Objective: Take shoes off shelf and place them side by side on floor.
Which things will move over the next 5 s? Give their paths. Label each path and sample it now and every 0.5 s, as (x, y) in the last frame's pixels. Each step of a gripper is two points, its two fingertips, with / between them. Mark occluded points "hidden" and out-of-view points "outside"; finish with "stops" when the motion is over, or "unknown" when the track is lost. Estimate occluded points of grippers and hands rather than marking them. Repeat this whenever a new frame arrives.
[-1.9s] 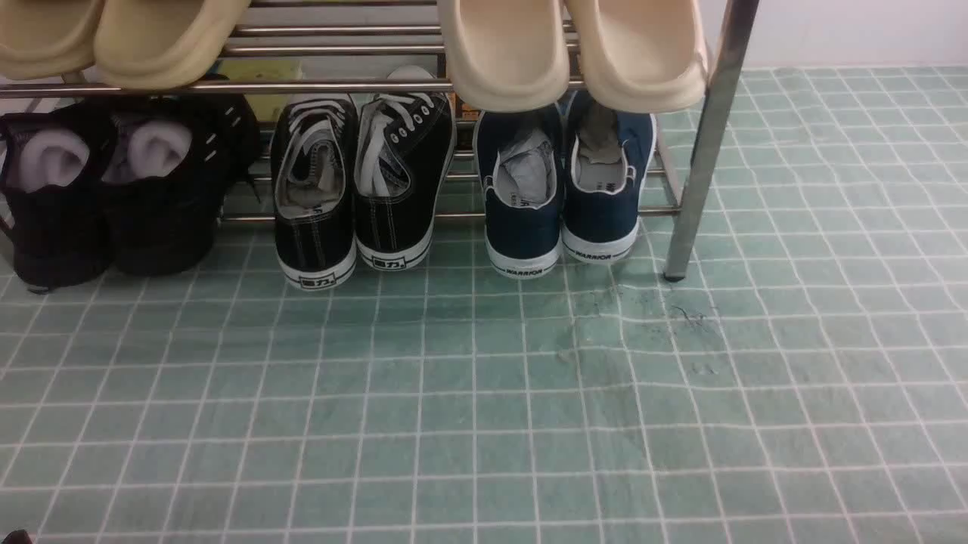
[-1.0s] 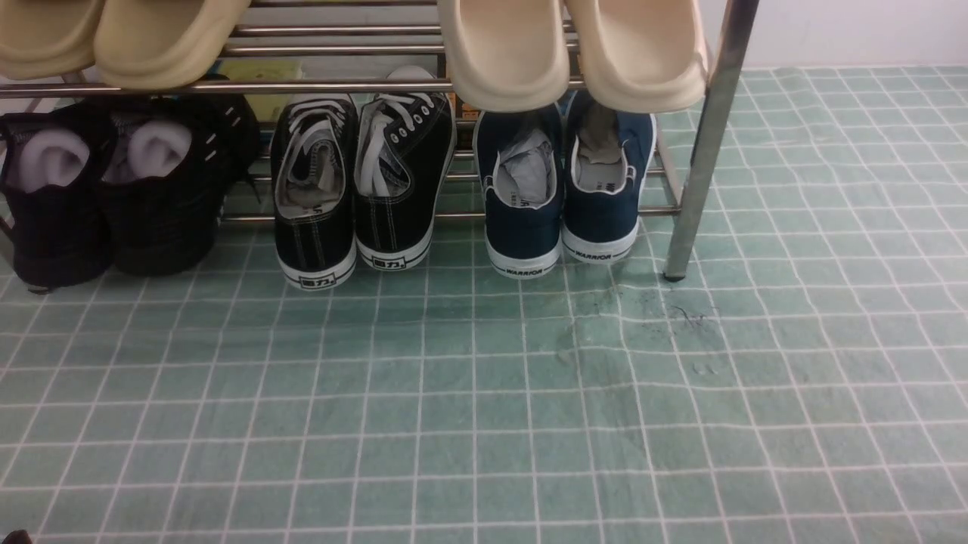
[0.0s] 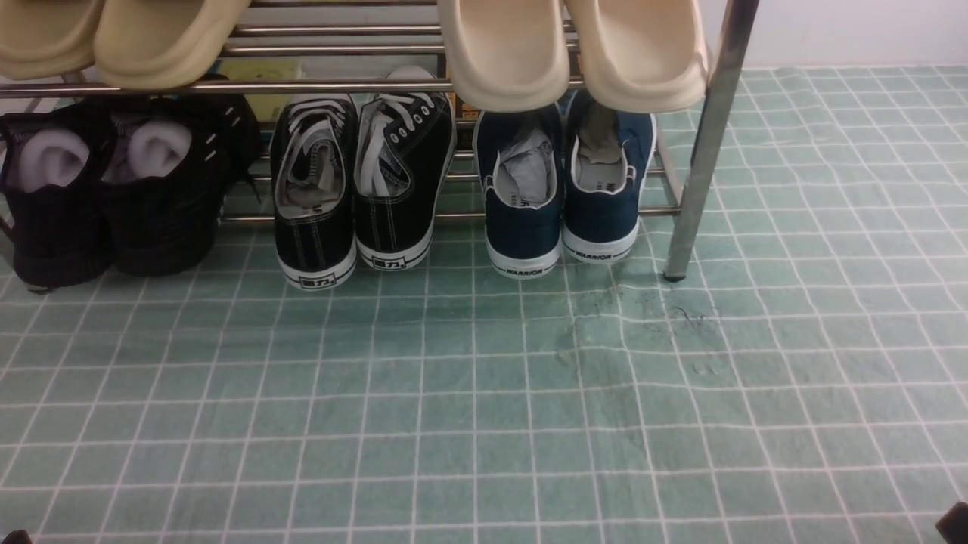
navy slip-on shoe: (520, 181) (520, 181) (520, 181) (520, 181) (520, 181) (528, 187) (542, 244) (558, 332) (574, 421) (538, 468) (507, 423)
robot's right gripper: (953, 524)/(966, 538) outside (679, 392)/(683, 390) (481, 242)/(532, 223) (466, 203)/(512, 180) (491, 198)/(497, 195) (516, 205)/(524, 201) (601, 275)/(610, 269) (550, 421)/(559, 418) (524, 454)/(533, 448) (484, 408)/(493, 403)

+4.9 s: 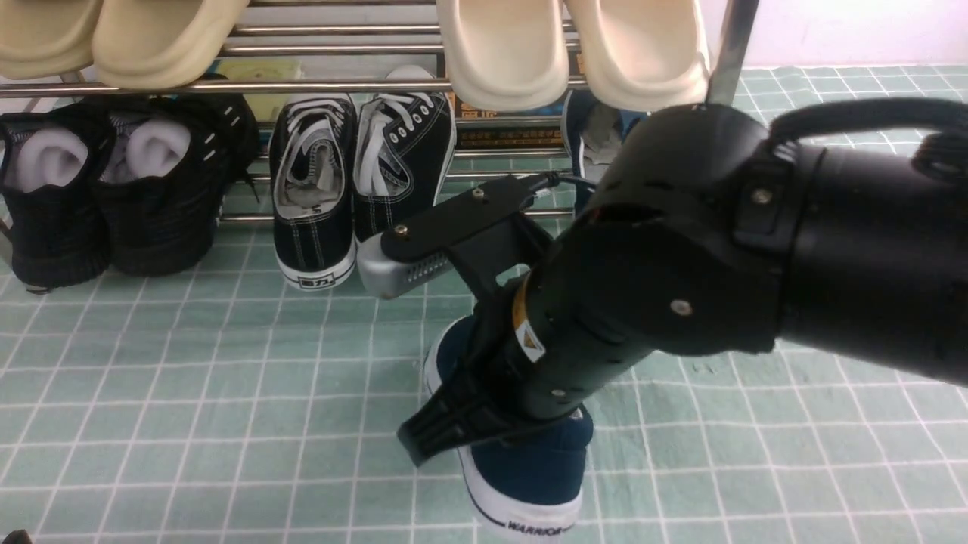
navy slip-on shoe: (511, 426) (489, 411) (484, 416) stops
navy slip-on shoe: (611, 174) (611, 174) (611, 174) (611, 174) (611, 174) (611, 174) (612, 176) (622, 199) (641, 289) (636, 343) (626, 367)
robot's right gripper: (477, 416)/(486, 411) (459, 401)/(468, 396) (425, 465)/(452, 456) (493, 274)/(520, 262) (588, 190)/(614, 184) (548, 190)/(594, 174) (569, 186)/(576, 183) (601, 165)/(605, 163) (624, 250)/(630, 247) (638, 264)/(643, 261) (591, 385)/(595, 381)

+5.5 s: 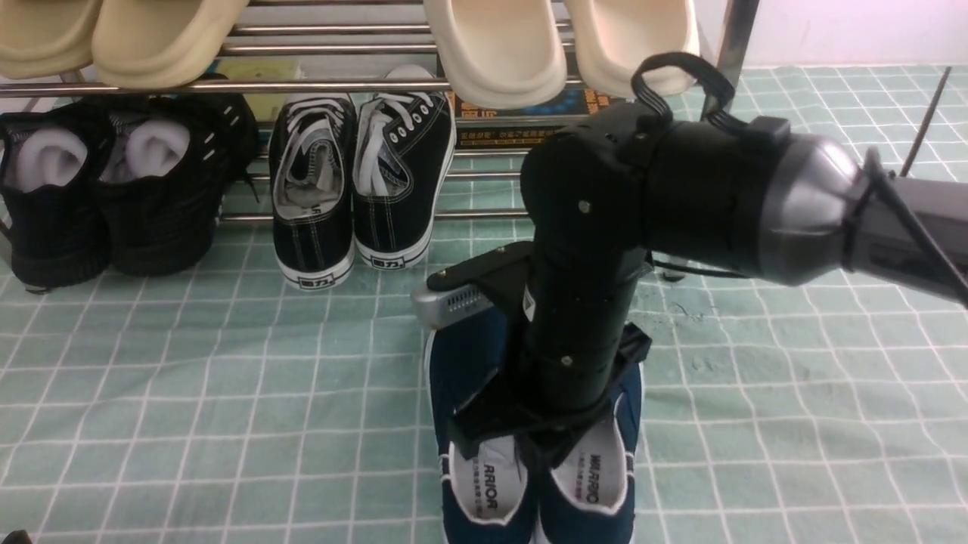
robot's right gripper: (529, 467)/(541, 460) (450, 499)/(508, 462) outside (894, 464)/(894, 463) (893, 460)/(893, 458) (881, 494)/(882, 491) outside outside outside outside outside

